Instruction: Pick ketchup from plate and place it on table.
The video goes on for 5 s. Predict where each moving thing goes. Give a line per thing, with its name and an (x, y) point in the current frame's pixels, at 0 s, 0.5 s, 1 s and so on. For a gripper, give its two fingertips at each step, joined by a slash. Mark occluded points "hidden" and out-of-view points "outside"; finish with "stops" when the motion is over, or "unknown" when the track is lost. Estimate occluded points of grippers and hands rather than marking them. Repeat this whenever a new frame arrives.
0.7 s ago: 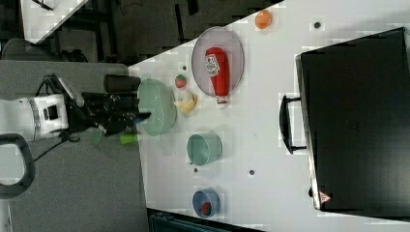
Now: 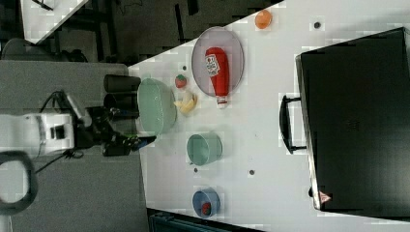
red ketchup bottle: (218, 74) (218, 74) (218, 74) (218, 74) (217, 70) (216, 64) (220, 71) (225, 79) stops
black robot gripper: (156, 138)/(138, 115) (185, 120)/(169, 106) (208, 103)/(193, 95) (226, 87)/(210, 83) (230, 76)/(215, 74) (227, 69)/(214, 69) (217, 74)/(204, 72) (208, 83)/(196, 79) (215, 104)/(203, 98) (222, 126)/(210, 117) (239, 140)/(224, 128)

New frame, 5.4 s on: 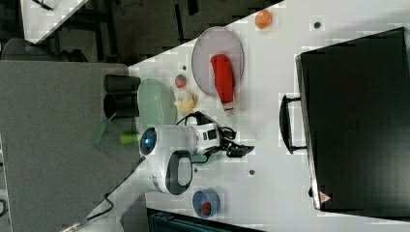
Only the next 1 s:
black robot gripper: (254, 147)/(236, 133) (215, 134)/(197, 118) (177, 121)/(158, 102)

